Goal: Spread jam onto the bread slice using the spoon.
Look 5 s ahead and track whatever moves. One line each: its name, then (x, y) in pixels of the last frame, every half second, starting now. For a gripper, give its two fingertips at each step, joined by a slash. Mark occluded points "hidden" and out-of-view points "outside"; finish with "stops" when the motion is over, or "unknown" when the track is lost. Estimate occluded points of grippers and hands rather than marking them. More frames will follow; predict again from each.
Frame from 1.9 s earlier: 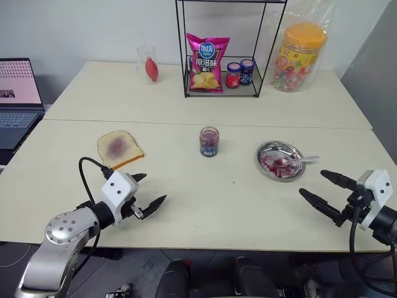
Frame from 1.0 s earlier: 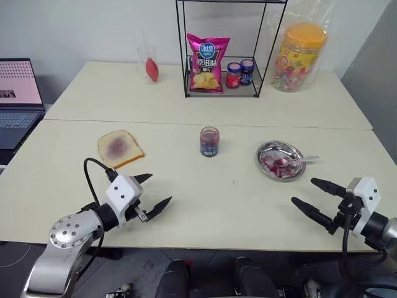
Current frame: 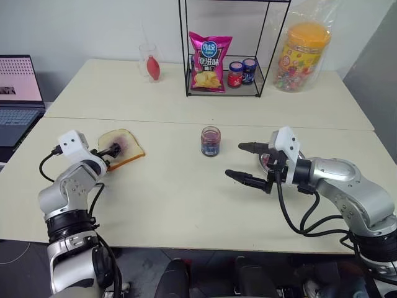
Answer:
bread slice: (120, 149) (120, 149) (120, 149) (140, 159) (190, 184) (208, 193) (205, 193) (205, 194) (208, 194) (205, 194) (204, 194)
left gripper: (118, 145)/(110, 159) (110, 150)/(109, 160) (107, 152)/(108, 159) (129, 161)/(129, 165) (179, 179)/(177, 183) (198, 187)/(194, 191) (195, 190)/(192, 194) (165, 188)/(177, 194) (196, 168)/(206, 198) (222, 166)/(227, 202) (226, 166)/(231, 202)
right gripper: (225, 171)/(238, 146) (225, 175)/(237, 147) (223, 171)/(235, 142) (228, 174)/(240, 145) (244, 192)/(254, 162) (252, 203)/(261, 173) (254, 206)/(262, 176) (254, 202)/(264, 172) (293, 150)/(319, 141) (314, 146)/(323, 155) (311, 146)/(314, 156)

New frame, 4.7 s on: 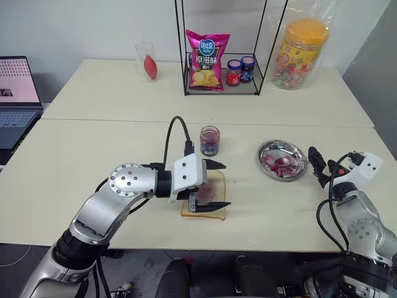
metal spoon: (294, 161) (295, 159) (297, 157) (296, 147) (275, 112) (220, 109) (214, 123) (212, 133) (213, 133) (214, 128) (215, 124)
left gripper: (226, 167)/(231, 203) (225, 166)/(230, 201) (223, 164)/(228, 199) (208, 158)/(219, 189) (168, 150)/(188, 170) (153, 158)/(175, 176) (157, 155)/(179, 174) (159, 155)/(181, 173) (160, 156)/(181, 174) (162, 157)/(183, 175) (163, 156)/(185, 175)
right gripper: (311, 147)/(314, 159) (311, 145)/(314, 155) (313, 143)/(314, 151) (312, 128)/(313, 137) (288, 83)/(291, 94) (220, 80)/(224, 90) (209, 99)/(214, 107) (205, 113)/(209, 119) (210, 113)/(214, 120) (215, 105)/(219, 114) (218, 100)/(222, 110)

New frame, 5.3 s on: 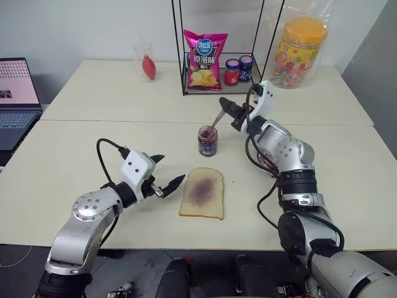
metal spoon: (216, 122) (216, 122) (218, 121) (220, 119) (215, 128) (201, 153) (191, 176) (196, 174) (202, 165) (199, 182) (203, 174)
left gripper: (164, 155)/(185, 174) (166, 155)/(187, 174) (167, 153)/(189, 173) (167, 152)/(189, 172) (162, 162)/(182, 183) (148, 188)/(167, 211) (150, 195)/(167, 220) (158, 192)/(175, 217) stops
right gripper: (220, 98)/(224, 107) (223, 99)/(226, 109) (226, 99)/(229, 109) (231, 98)/(233, 106) (224, 104)/(227, 113) (201, 123)/(206, 132) (182, 152)/(189, 158) (185, 154)/(191, 159) (195, 144)/(201, 150) (198, 156)/(204, 162) (205, 148)/(210, 155)

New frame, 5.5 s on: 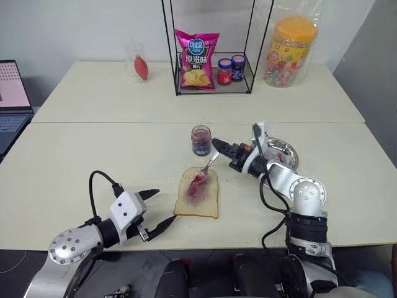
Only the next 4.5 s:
metal spoon: (207, 166) (210, 176) (218, 170) (223, 160) (266, 126) (329, 129) (293, 143) (292, 149) (291, 154) (288, 161)
left gripper: (160, 190)/(176, 215) (158, 192)/(176, 216) (159, 191)/(176, 216) (164, 186)/(181, 212) (189, 159)/(204, 191) (229, 155)/(242, 188) (230, 161)/(241, 194) (232, 158)/(243, 191) (234, 155)/(246, 188) (235, 152)/(247, 185)
right gripper: (212, 140)/(217, 148) (214, 151)/(219, 159) (221, 144)/(226, 153) (229, 132)/(234, 141) (280, 97)/(285, 109) (354, 103)/(353, 115) (310, 120)/(310, 130) (304, 127)/(309, 136) (298, 134)/(309, 142) (294, 140)/(311, 142)

